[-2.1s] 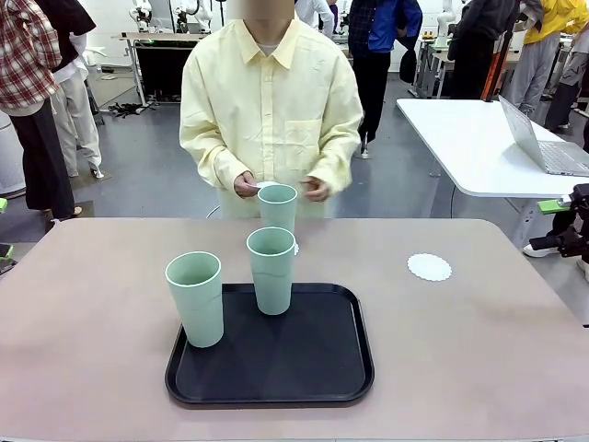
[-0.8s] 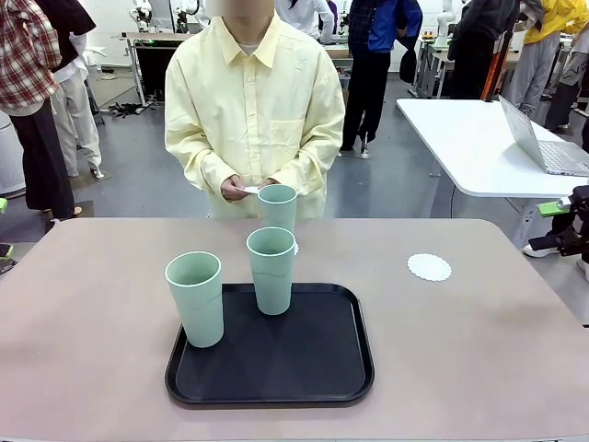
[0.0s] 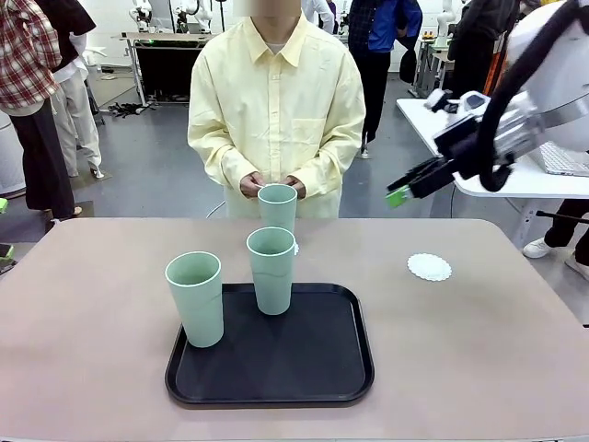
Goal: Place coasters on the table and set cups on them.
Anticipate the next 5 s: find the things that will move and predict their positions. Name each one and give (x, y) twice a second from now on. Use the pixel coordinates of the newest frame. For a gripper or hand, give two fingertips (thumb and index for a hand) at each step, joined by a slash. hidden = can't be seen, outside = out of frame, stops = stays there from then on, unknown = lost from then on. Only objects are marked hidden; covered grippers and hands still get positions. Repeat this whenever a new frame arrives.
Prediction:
robot's right gripper: (394, 193)/(394, 201) (363, 205)/(363, 224) (363, 205)/(364, 224) (346, 227)/(354, 257) (316, 240)/(320, 269) (314, 240)/(317, 268) (313, 242)/(316, 270) (305, 256)/(306, 282) (286, 264)/(288, 290) (279, 267)/(280, 293) (268, 270)/(270, 296)

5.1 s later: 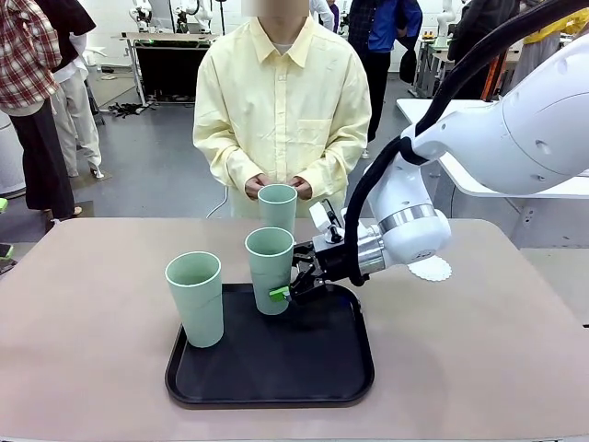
light green cup: (271, 270) (271, 269) (283, 242) (314, 176) (341, 167) (370, 161) (405, 169) (440, 178) (458, 183) (448, 196) (440, 213)
robot's right gripper: (266, 270)/(268, 297) (256, 274)/(258, 298) (273, 250)/(272, 270) (308, 181)/(305, 198) (311, 183)/(308, 201) (384, 156)/(379, 168) (444, 174)/(445, 184) (447, 185)/(453, 199) (444, 185)/(451, 202) (432, 192)/(440, 210) (424, 215)/(431, 235)

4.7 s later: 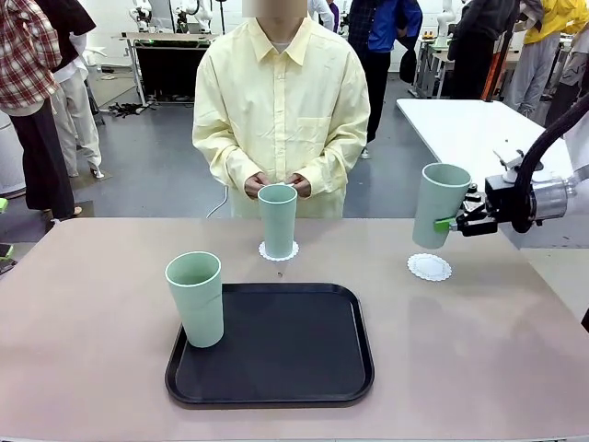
light green cup: (440, 204) (439, 219) (442, 226) (443, 231) (441, 234) (440, 237) stops
robot's right gripper: (426, 204)/(434, 223) (425, 220)/(431, 239) (430, 227)/(436, 246) (429, 231)/(436, 249) (427, 234)/(435, 252) (427, 237)/(434, 255) (429, 235)/(438, 255) (441, 238)/(451, 257) (458, 242)/(462, 258) (483, 243)/(481, 259) (503, 235)/(487, 254)

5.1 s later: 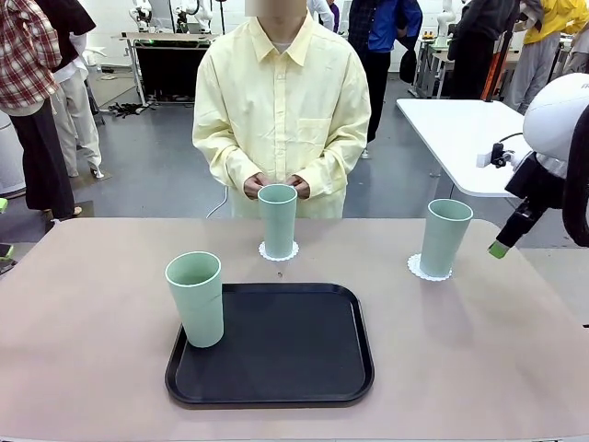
white scalloped coaster: (278, 187) (278, 187) (278, 187) (278, 187) (278, 187) (278, 187) (277, 187) (259, 191) (230, 197) (139, 244) (106, 270)
hand on the left: (269, 183)/(268, 189) (269, 183)/(268, 189) (269, 183)/(268, 189) (269, 183)/(268, 189) (269, 183)/(268, 189) (268, 183)/(267, 189) (267, 182)/(266, 189) (248, 185)/(248, 192) (215, 190)/(219, 198) (132, 235)/(122, 240) (98, 261)/(88, 257)
hand on the right: (286, 182)/(288, 189) (286, 182)/(288, 189) (287, 182)/(289, 189) (287, 182)/(289, 189) (287, 182)/(289, 189) (286, 182)/(288, 188) (286, 182)/(287, 188) (282, 179)/(281, 186) (277, 174)/(272, 184) (276, 168)/(266, 180) (278, 168)/(269, 180)
robot's right gripper: (511, 235)/(493, 254) (511, 224)/(492, 241) (513, 227)/(494, 244) (513, 227)/(493, 244) (525, 234)/(502, 246) (578, 243)/(577, 219) (558, 235)/(575, 202) (560, 247)/(579, 214) (556, 250)/(573, 218) stops

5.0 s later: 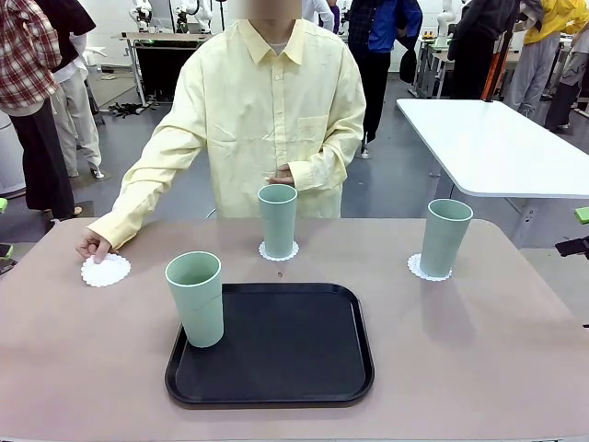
hand on the left: (98, 261)/(88, 257) (112, 248)/(93, 240) (219, 203)/(215, 205) (260, 187)/(262, 195) (258, 189)/(261, 198) (262, 197)/(264, 207) outside outside outside outside outside
hand on the right: (278, 168)/(269, 180) (275, 168)/(266, 180) (259, 178)/(253, 187) (250, 183)/(246, 190) (249, 184)/(245, 191) outside outside outside outside outside outside
robot's left gripper: (7, 211)/(13, 253) (7, 211)/(13, 253) (7, 210)/(13, 252) (36, 201)/(33, 218) (73, 242)/(76, 224) (90, 261)/(93, 233) (94, 260)/(98, 232) (122, 258)/(131, 223) (124, 300)/(139, 268) (132, 312)/(150, 279) (130, 313)/(148, 280)

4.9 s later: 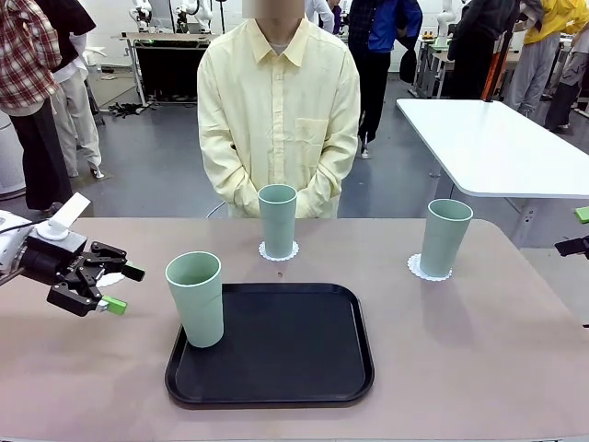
light green cup: (198, 297) (198, 297) (198, 297) (198, 297) (200, 297) (200, 297) (200, 296) (200, 296) (200, 297) (195, 273) (187, 234)
robot's left gripper: (130, 313)/(148, 280) (143, 308)/(157, 276) (165, 316)/(179, 282) (169, 326)/(188, 292) (173, 332)/(195, 296) (178, 331)/(200, 295) (182, 327)/(202, 292) (191, 326)/(210, 291) (208, 327)/(223, 301) (218, 320)/(224, 308) (204, 274)/(214, 247)

